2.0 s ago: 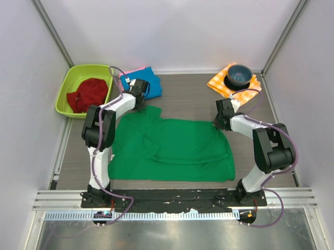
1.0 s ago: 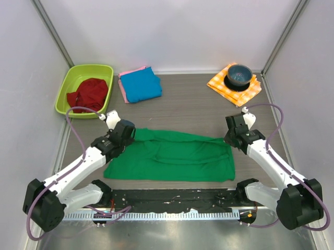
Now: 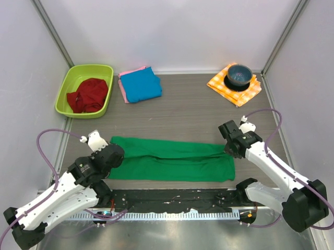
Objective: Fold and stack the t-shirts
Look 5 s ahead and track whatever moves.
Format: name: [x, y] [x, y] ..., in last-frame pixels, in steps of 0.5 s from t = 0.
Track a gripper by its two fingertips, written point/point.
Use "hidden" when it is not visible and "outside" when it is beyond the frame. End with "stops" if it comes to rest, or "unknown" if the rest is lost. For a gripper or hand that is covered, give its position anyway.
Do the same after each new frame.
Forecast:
green t-shirt: [170, 160] [170, 161] [170, 161] [170, 161] [170, 153] [173, 143] [174, 139] stops
robot's left gripper: [117, 154]/[117, 154] [113, 154]/[129, 145] [133, 143]/[151, 138] [131, 147]/[147, 140] [131, 140]/[147, 132] [138, 126]/[153, 119] [122, 128]/[138, 118] [111, 141]/[125, 129] stops
robot's right gripper: [231, 152]/[231, 153] [223, 143]/[236, 150] [200, 141]/[212, 145] [197, 144]/[209, 148] [199, 134]/[210, 138] [201, 119]/[212, 123] [161, 122]/[173, 119] [143, 133]/[152, 130] [141, 139]/[150, 135] [149, 149]/[158, 144] [147, 141]/[156, 135]

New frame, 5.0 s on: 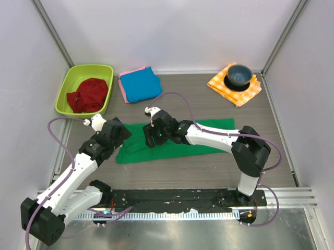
green t-shirt: [175, 140] [175, 140] [175, 140] [175, 140] [175, 140] [175, 140] [175, 140] [175, 140] [173, 140] [168, 141] [163, 148]
robot's left gripper: [112, 143]/[127, 131] [112, 143]/[126, 131] [111, 143]/[126, 131] [111, 144]/[126, 133] [113, 145]/[127, 133] [124, 143]/[138, 132] [128, 146]/[139, 133] [134, 141]/[145, 128] [134, 139]/[146, 126] [134, 128]/[145, 116] [135, 121]/[147, 110]
robot's right gripper: [147, 143]/[156, 137] [140, 135]/[149, 129] [140, 140]/[149, 135] [145, 149]/[153, 144] [147, 163]/[155, 157] [151, 121]/[162, 117] [181, 125]/[192, 123] [214, 120]/[226, 123] [215, 129]/[226, 133] [198, 145]/[209, 147] [189, 169]/[201, 169]

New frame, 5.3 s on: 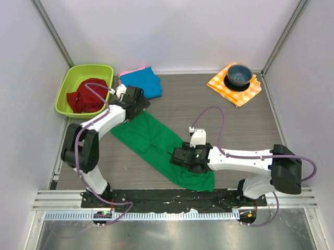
green t-shirt: [163, 151] [166, 152] [167, 154] [171, 151] [179, 143] [187, 131] [190, 127] stops
robot's left gripper: [134, 116]/[146, 105] [109, 112]/[123, 99] [101, 131]/[117, 118] [103, 133]/[120, 121] [106, 131]/[122, 120] [113, 128]/[129, 118] [128, 129]/[142, 120] [153, 155]/[168, 151] [165, 169]/[179, 164] [175, 168]/[185, 163] [175, 170]/[182, 167]
robot's right gripper: [189, 157]/[203, 158] [156, 127]/[172, 121] [137, 123]/[151, 114] [140, 121]/[154, 113] [180, 99]/[195, 97] [194, 89]/[209, 90] [194, 84]/[209, 84] [213, 124]/[230, 128] [209, 155]/[222, 162] [206, 171]/[218, 178] [201, 169]/[210, 176]

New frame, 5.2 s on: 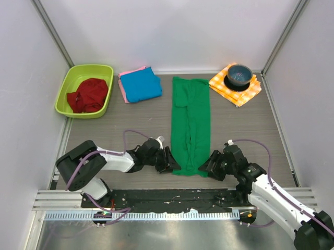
green t-shirt: [190, 127] [190, 127] [189, 129] [189, 119] [190, 116] [189, 113] stops
robot's left gripper: [175, 171]/[180, 168] [179, 171]/[179, 171] [174, 172]/[174, 172] [171, 147]/[172, 147] [179, 133]/[179, 133] [179, 119]/[179, 119] [170, 110]/[182, 101] [168, 132]/[181, 125] [166, 140]/[179, 133] [168, 138]/[180, 131] [170, 138]/[179, 131]
robot's right gripper: [199, 170]/[206, 175] [202, 174]/[202, 174] [201, 173]/[201, 173] [199, 151]/[199, 151] [207, 133]/[208, 133] [204, 122]/[204, 122] [201, 106]/[212, 110] [202, 118]/[214, 121] [207, 134]/[219, 138] [207, 133]/[216, 139] [203, 138]/[210, 143]

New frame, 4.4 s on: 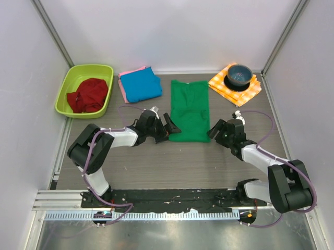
green t-shirt: [189, 111] [189, 111] [189, 111] [190, 112] [186, 125] [183, 125] [182, 119] [184, 114] [182, 113] stops
robot's left gripper: [168, 138]/[180, 131] [169, 138]/[180, 131] [171, 137]/[176, 134] [173, 138]/[173, 138] [171, 153]/[171, 153] [169, 147]/[169, 147] [167, 121]/[167, 121] [167, 106]/[167, 106] [160, 101]/[164, 96] [153, 105]/[163, 95] [145, 141]/[157, 132]
robot's right gripper: [207, 133]/[217, 138] [203, 137]/[211, 143] [205, 135]/[209, 139] [208, 138]/[208, 138] [206, 147]/[206, 147] [208, 144]/[208, 144] [200, 117]/[200, 117] [197, 98]/[197, 98] [188, 92]/[191, 94] [184, 81]/[198, 86] [173, 109]/[189, 102]

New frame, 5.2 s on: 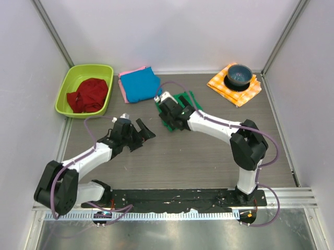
green t-shirt: [181, 111] [181, 111] [182, 116] [182, 123] [183, 130] [183, 132] [183, 132] [183, 132] [183, 132] [184, 131] [186, 130]
robot's left gripper: [142, 144]/[154, 135] [140, 145]/[152, 136] [140, 147]/[152, 139] [141, 148]/[153, 139] [141, 147]/[152, 139] [137, 149]/[149, 141] [132, 144]/[145, 134] [134, 143]/[146, 133] [133, 147]/[145, 138] stops
robot's right gripper: [177, 120]/[191, 109] [188, 104]/[201, 94] [192, 109]/[204, 100] [196, 119]/[209, 113] [189, 140]/[204, 133] [183, 133]/[197, 123] [179, 162]/[188, 146] [174, 159]/[180, 143] [172, 150]/[178, 136] [175, 144]/[178, 136] [178, 143]/[179, 142]

